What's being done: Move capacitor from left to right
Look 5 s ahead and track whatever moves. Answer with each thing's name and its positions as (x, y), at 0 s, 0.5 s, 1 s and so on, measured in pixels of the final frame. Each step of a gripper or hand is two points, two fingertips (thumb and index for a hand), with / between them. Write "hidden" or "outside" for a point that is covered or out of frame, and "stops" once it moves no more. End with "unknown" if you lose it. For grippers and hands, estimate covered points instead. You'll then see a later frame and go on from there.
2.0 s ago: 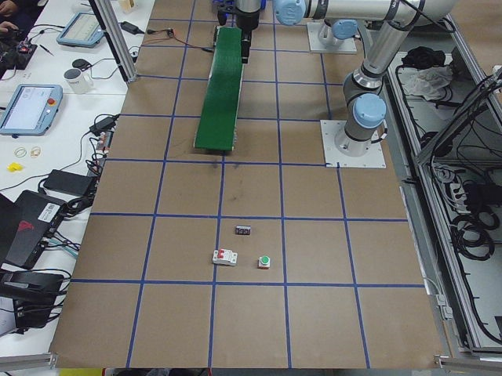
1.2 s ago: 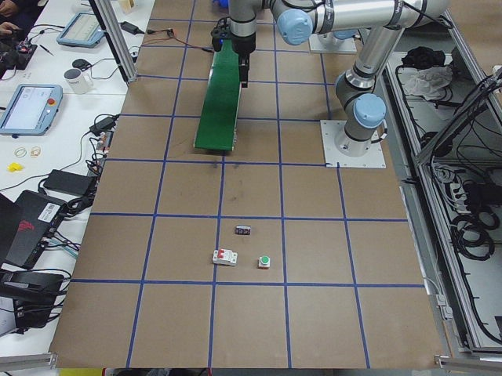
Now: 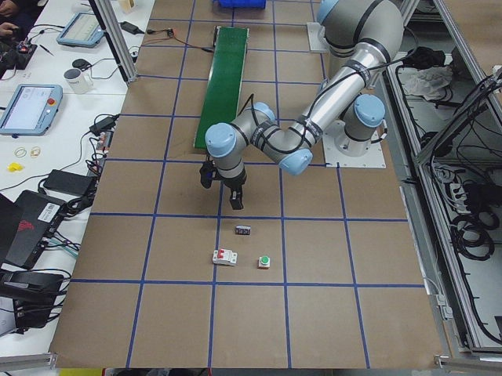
small dark cylindrical capacitor: (243, 230) (243, 230) (243, 230) (243, 230) (243, 230) (238, 219) (219, 178) (200, 137) (202, 128) (208, 128) (210, 127)
seated person's hand: (13, 25)/(19, 29) (9, 24)/(15, 26) (9, 24)/(15, 27) (10, 24)/(15, 28) (11, 25)/(17, 29) (12, 26)/(18, 31) (13, 30)/(19, 36) (15, 34)/(20, 41) (15, 34)/(21, 41) (15, 33)/(21, 40) (14, 31)/(20, 36)
robot's left gripper: (241, 206)/(242, 184) (241, 222)/(242, 201) (243, 230)/(243, 211) (243, 235)/(245, 216) (247, 237)/(248, 221) (247, 234)/(248, 226) (224, 203)/(226, 195) (200, 144)/(202, 137) (205, 127)/(206, 121) (212, 133)/(213, 127) (214, 135)/(215, 128)

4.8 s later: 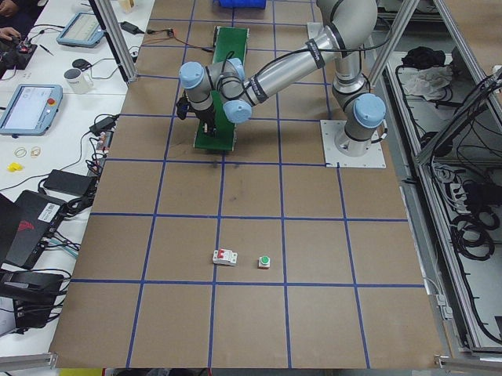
small dark cylindrical capacitor: (209, 129) (210, 123) (212, 115) (213, 106) (215, 99) (216, 92) (217, 86) (218, 79) (219, 73) (220, 66) (221, 60)
seated person's hand: (14, 31)/(20, 37) (14, 30)/(20, 36) (15, 31)/(21, 36) (16, 32)/(22, 38) (16, 32)/(22, 38) (16, 32)/(22, 37) (15, 31)/(22, 37) (15, 31)/(21, 36) (14, 29)/(21, 34) (13, 26)/(20, 29) (13, 23)/(20, 25)
robot's left gripper: (214, 135)/(214, 129) (215, 135)/(215, 120) (228, 114)/(228, 96) (241, 105)/(239, 88) (244, 105)/(243, 88) (245, 105)/(244, 89) (246, 105)/(244, 88) (247, 102)/(245, 85) (249, 99)/(247, 81) stops
robot's right gripper: outside outside outside outside (234, 15)/(233, 5) (232, 31)/(231, 22) (231, 35)/(231, 26) (228, 39)/(228, 31) (229, 42)/(229, 34) stops

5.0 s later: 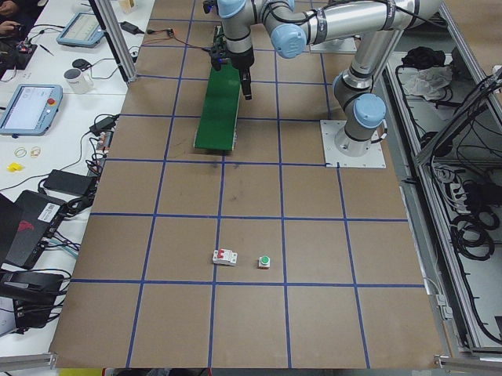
robot's right gripper: (227, 43)/(228, 36) (227, 43)/(228, 36) (227, 44)/(228, 37) (228, 46)/(229, 38) (229, 40)/(229, 36) (227, 4)/outside outside outside outside outside outside

